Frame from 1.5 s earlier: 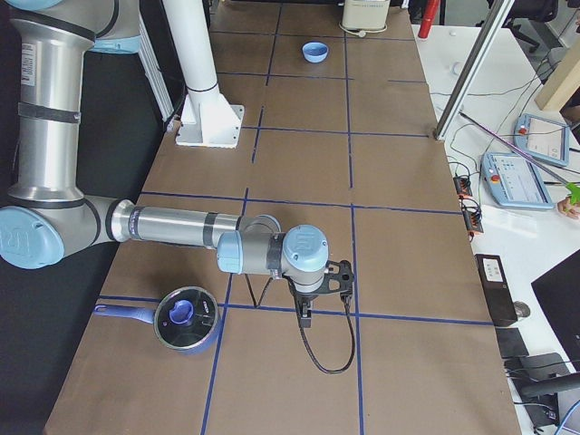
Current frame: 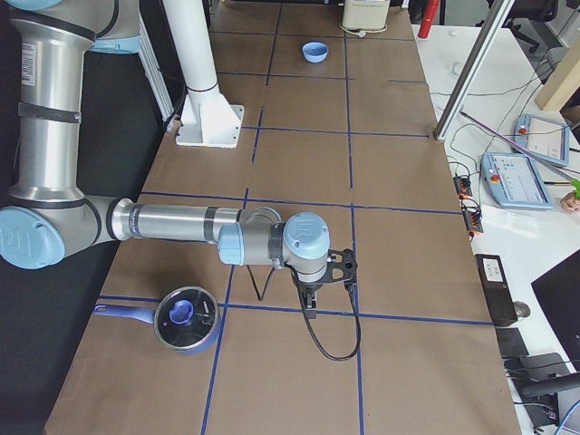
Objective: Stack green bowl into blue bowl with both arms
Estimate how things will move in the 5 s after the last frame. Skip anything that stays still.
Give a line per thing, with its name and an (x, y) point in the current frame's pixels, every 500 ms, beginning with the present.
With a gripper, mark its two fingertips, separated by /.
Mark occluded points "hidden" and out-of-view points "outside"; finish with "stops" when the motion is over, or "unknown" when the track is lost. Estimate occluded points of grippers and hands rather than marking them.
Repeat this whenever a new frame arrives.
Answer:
blue bowl: (315, 52) (315, 52) (315, 52) (316, 53) (317, 55) (321, 74) (326, 93) (328, 109) (322, 117) (316, 124) (316, 124)
robot's left gripper: (323, 1)/(324, 6) (319, 23)/(321, 29) (314, 41)/(317, 47) (313, 47)/(314, 54) (313, 52)/(313, 53) (320, 49)/(320, 50) (324, 80)/(325, 80) (318, 109)/(318, 109) (312, 118)/(312, 118) (315, 103)/(321, 109) (325, 70)/(334, 75)
robot's right gripper: (309, 277)/(310, 310) (312, 269)/(315, 301) (313, 267)/(316, 300) (313, 268)/(315, 301) (317, 265)/(320, 298) (322, 263)/(323, 296) (322, 264)/(321, 297) (322, 264)/(321, 297) (322, 263)/(321, 296) (322, 263)/(321, 295) (318, 258)/(316, 289)

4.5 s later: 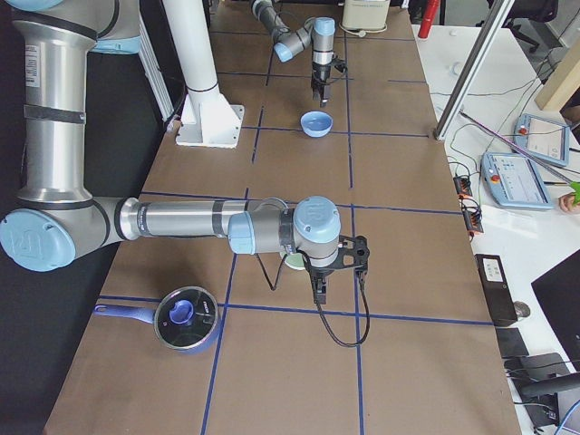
green bowl: (296, 256) (299, 252) (301, 248) (304, 245) (305, 241) (306, 237) (309, 227) (339, 165) (349, 122) (330, 105) (322, 105)
robot's left gripper: (315, 103)/(321, 109) (325, 70)/(334, 76) (325, 53)/(332, 60) (326, 50)/(332, 57) (326, 51)/(332, 57) (325, 51)/(332, 58) (325, 50)/(332, 58) (325, 47)/(331, 55) (327, 45)/(330, 55) (331, 36)/(332, 47) (336, 22)/(335, 32)
robot's right gripper: (322, 263)/(321, 295) (318, 258)/(317, 289) (308, 258)/(306, 287) (303, 260)/(300, 288) (301, 257)/(299, 283) (299, 264)/(299, 276) (307, 253)/(307, 254) (344, 188)/(344, 189) (347, 138)/(347, 139) (329, 118)/(329, 119) (316, 119)/(316, 120)

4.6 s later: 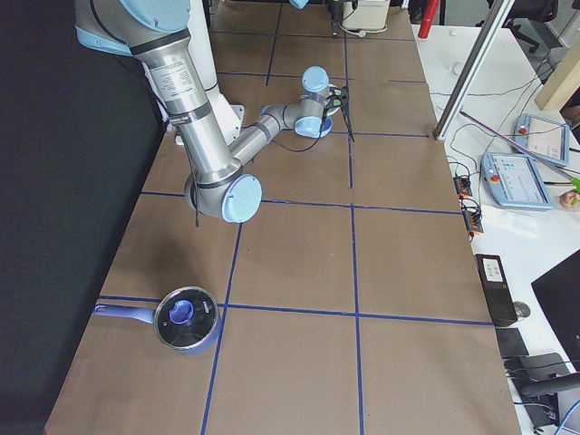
green bowl: (325, 100) (320, 107) hidden hidden hidden (316, 121) stops
robot's left gripper: (333, 31)/(333, 41) (336, 21)/(335, 32) (336, 19)/(335, 30) (336, 17)/(335, 27) (334, 5)/(332, 16) outside/(328, 4) outside stops
robot's right gripper: (324, 117)/(324, 118) (316, 120)/(316, 121) (318, 118)/(317, 127) (330, 115)/(328, 135) (336, 134)/(337, 152) (338, 170)/(344, 190) (326, 212)/(333, 237) (326, 245)/(329, 274) (314, 270)/(317, 301) (311, 273)/(314, 306) (311, 273)/(314, 305)

